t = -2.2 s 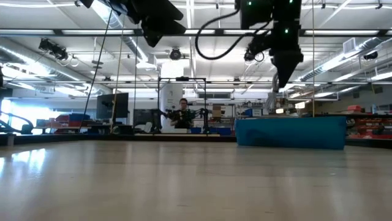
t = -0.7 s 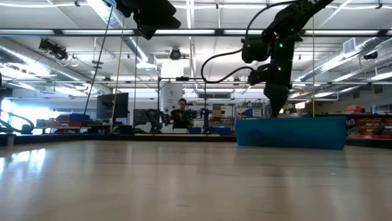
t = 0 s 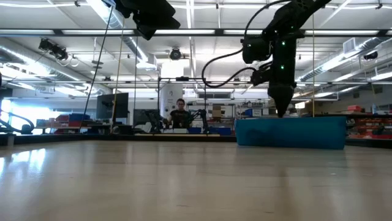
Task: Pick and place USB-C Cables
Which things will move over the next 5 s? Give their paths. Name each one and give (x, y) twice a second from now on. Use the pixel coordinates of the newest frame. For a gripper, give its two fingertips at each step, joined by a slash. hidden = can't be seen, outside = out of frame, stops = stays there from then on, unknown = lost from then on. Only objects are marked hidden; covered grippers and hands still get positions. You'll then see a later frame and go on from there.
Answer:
coiled black cable: hidden hidden hidden hidden hidden hidden (56, 106) (136, 27) (173, 9) stops
robot's left gripper: (179, 26)/(174, 13) (147, 40)/(141, 27) outside outside outside outside (39, 129)/(30, 131) outside outside outside outside
robot's right gripper: (280, 116)/(282, 112) (253, 94)/(254, 95) (258, 52)/(250, 65) (259, 24)/(250, 44) (255, 25)/(248, 44) (249, 20)/(243, 41) (254, 16)/(247, 38) outside/(222, 16) outside outside outside/(198, 1)

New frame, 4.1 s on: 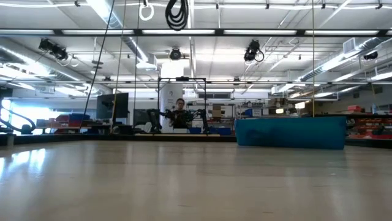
coiled black cable: (177, 9) (176, 10) (174, 11) (174, 12) (175, 11) (176, 14) (217, 55) (252, 92) (263, 103) hidden hidden
robot's left gripper: outside outside outside outside outside outside outside outside outside outside (120, 3)/outside
robot's right gripper: outside outside outside outside outside outside (214, 39)/(214, 39) (245, 83)/(245, 82) (256, 96)/(256, 95) (256, 117)/(255, 113) (256, 99)/(258, 96)

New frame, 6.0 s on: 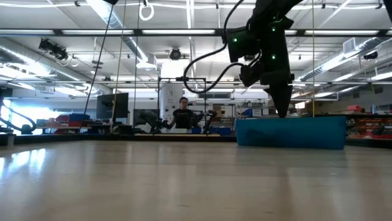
blue plastic bin: (290, 133) (290, 133) (290, 133) (284, 132) (278, 131) (264, 126) (239, 118) (217, 121) (199, 131) (203, 131) (203, 131)
robot's left gripper: (117, 1)/outside outside outside outside outside outside outside outside outside stops
robot's right gripper: (282, 117)/(283, 115) (283, 121)/(284, 120) (284, 123)/(284, 122) (280, 127)/(280, 127) (282, 132)/(282, 132) (261, 118)/(261, 118) (239, 106)/(239, 106) (206, 113)/(206, 113) (198, 122)/(198, 122) (202, 121)/(202, 121) (201, 121)/(201, 121)

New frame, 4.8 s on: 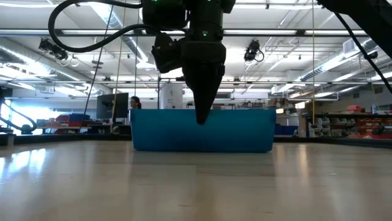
robot's left gripper: outside outside outside outside outside outside (138, 11)/(133, 4) (148, 21)/(145, 13) (146, 19)/(146, 18) (142, 29)/(142, 29) (113, 22)/(113, 22)
robot's right gripper: (201, 121)/(201, 121) (201, 121)/(201, 121) (201, 121)/(201, 121) (201, 121)/(201, 121) (202, 118)/(202, 119) (198, 70)/(199, 76) (220, 33)/(221, 39) (251, 39)/(250, 42) (242, 38)/(242, 38) (263, 39)/(263, 39) (282, 45)/(282, 45)

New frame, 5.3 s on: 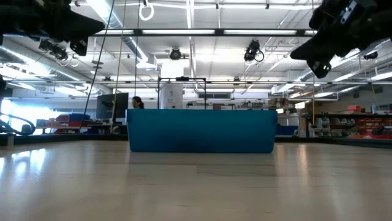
robot's left gripper: (104, 25)/(104, 25) (102, 37)/(102, 37) (102, 47)/(102, 47) (102, 49)/(102, 49) stops
robot's right gripper: (290, 55)/(290, 55) (293, 76)/(293, 76) (294, 81)/(294, 81) (299, 75)/(299, 75) (302, 68)/(302, 68) (306, 59)/(306, 59) stops

